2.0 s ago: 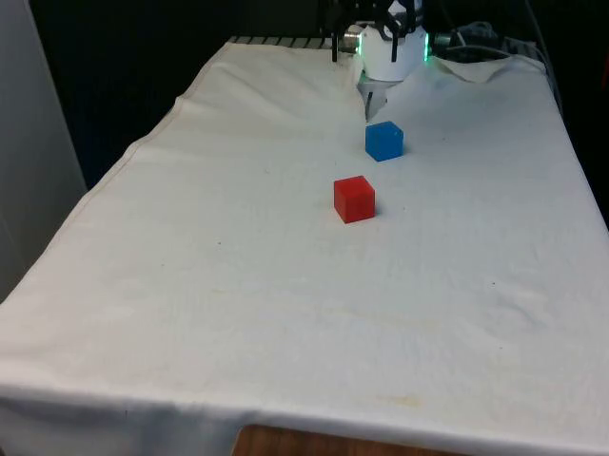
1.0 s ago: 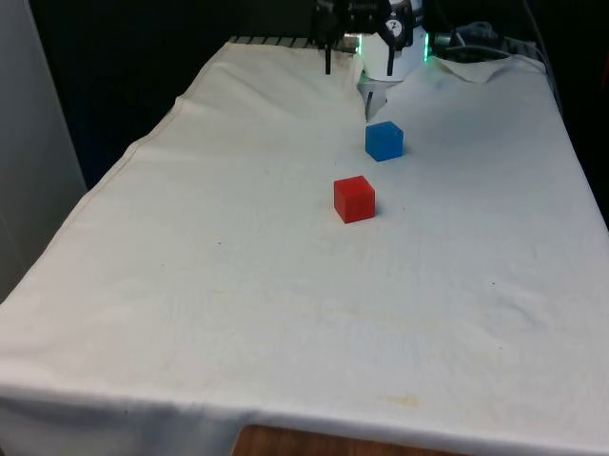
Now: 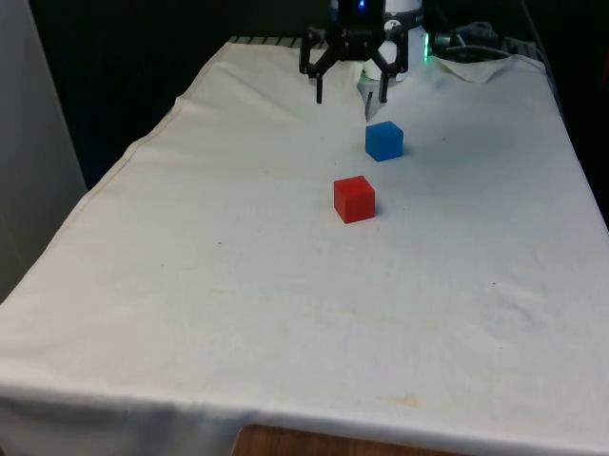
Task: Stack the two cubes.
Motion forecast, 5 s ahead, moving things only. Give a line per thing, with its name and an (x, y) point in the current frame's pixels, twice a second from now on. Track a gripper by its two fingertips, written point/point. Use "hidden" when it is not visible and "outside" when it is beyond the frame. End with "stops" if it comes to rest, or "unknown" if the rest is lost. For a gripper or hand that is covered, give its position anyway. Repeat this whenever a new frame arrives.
red cube: (354, 199) (354, 199) (354, 199) (354, 199) (354, 199) (354, 199) (354, 199) (356, 199) (356, 192) (355, 166) (354, 136)
black two-finger gripper: (319, 103)/(383, 102) (318, 118)/(382, 116) (323, 140)/(386, 134) (327, 157)/(390, 146) (329, 172)/(390, 160) (329, 187)/(388, 175) (329, 202)/(386, 191) (337, 212)/(377, 202) (338, 205)/(374, 197) (337, 180)/(374, 171) (336, 151)/(373, 141)

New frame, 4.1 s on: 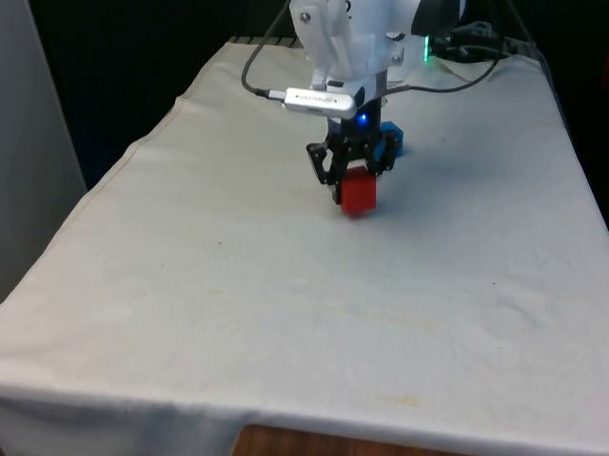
red cube: (356, 190) (355, 160) (354, 130) (357, 100) (362, 83) (367, 77) (374, 71) (383, 67) (385, 69) (382, 78) (386, 85)
black two-finger gripper: (338, 203)/(374, 195) (337, 174)/(374, 165) (336, 145)/(373, 135) (338, 115)/(375, 106) (345, 99)/(381, 89) (351, 93)/(385, 82) (357, 87)/(390, 77) (367, 82)/(399, 72) (369, 85)/(402, 74) (365, 93)/(398, 84) (371, 100)/(402, 91)

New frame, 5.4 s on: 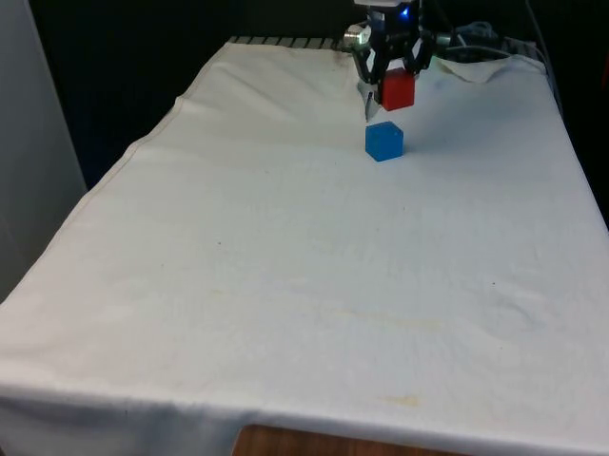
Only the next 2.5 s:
red cube: (396, 89) (394, 108) (391, 117) stops
black two-finger gripper: (380, 104)/(412, 96) (378, 121)/(410, 114) (376, 129)/(407, 123) (369, 128)/(412, 120) (364, 125)/(416, 116) (367, 117)/(421, 108)

